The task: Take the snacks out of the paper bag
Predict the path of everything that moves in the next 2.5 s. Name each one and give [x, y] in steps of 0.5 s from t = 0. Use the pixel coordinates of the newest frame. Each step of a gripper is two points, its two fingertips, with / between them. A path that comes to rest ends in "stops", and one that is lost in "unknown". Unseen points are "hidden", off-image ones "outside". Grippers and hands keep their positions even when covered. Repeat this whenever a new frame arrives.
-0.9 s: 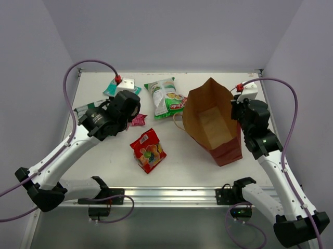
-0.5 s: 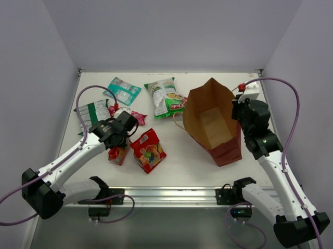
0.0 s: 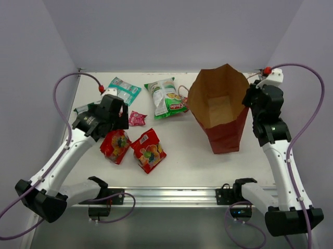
red paper bag: [220, 107] [220, 99] [218, 98] [214, 98] stops
robot's left gripper: [101, 124]/[123, 123] [81, 99]/[105, 95] [77, 98]/[102, 94] [60, 90]/[87, 85] [26, 111]/[55, 105] [31, 119]/[59, 111]
robot's right gripper: [248, 90]/[248, 90] [246, 86]/[246, 86] [239, 86]/[255, 94] [268, 85]/[292, 92] [282, 126]/[311, 126] [278, 131]/[308, 129]

